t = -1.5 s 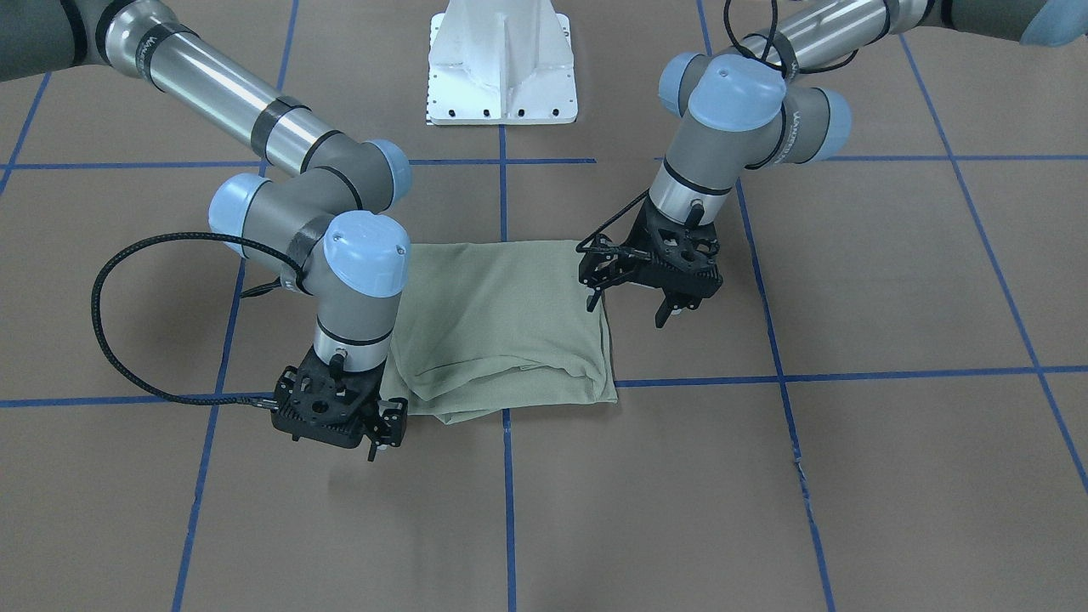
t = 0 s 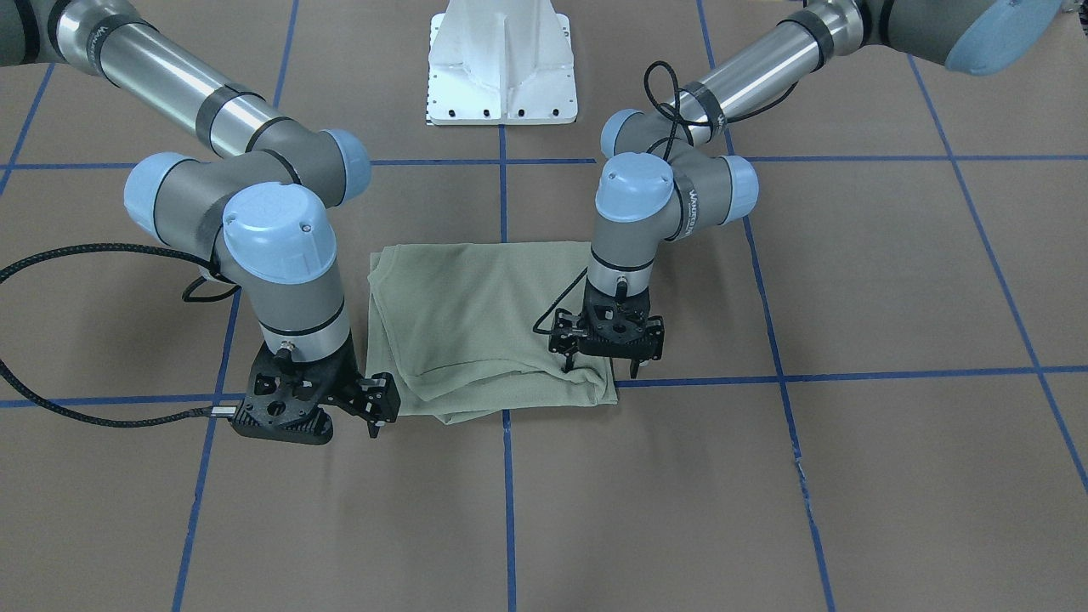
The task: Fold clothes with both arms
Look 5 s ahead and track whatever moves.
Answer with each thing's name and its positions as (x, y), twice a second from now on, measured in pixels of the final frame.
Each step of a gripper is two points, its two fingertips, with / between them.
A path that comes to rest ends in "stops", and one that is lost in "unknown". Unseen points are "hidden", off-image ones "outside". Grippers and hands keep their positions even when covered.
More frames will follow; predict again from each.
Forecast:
robot's left gripper: (629, 374)/(570, 369) (673, 411)/(610, 408) (701, 360)/(631, 350) (824, 281)/(743, 263) (1072, 261)/(977, 238) outside/(1064, 204) outside outside stops
robot's right gripper: (372, 431)/(300, 422) (369, 424)/(296, 418) (246, 394)/(158, 401) (9, 364)/outside outside outside outside outside outside outside outside

